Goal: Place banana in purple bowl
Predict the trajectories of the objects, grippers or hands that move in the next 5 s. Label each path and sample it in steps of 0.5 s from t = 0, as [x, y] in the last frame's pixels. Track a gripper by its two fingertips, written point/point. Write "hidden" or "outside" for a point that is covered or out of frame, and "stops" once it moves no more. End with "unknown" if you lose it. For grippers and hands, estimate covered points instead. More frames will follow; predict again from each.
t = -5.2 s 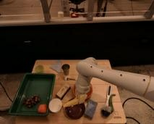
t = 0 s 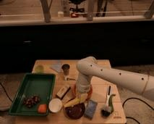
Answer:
yellow banana: [73, 102] [73, 102] [73, 102] [72, 102] [73, 105] [74, 109] stops
robot's right gripper: [80, 103]/[79, 101] [80, 103]/[79, 101] [80, 103]/[79, 101] [81, 103]/[79, 101] [83, 108]/[74, 97] [84, 111]/[73, 96] [85, 111]/[74, 96] stops

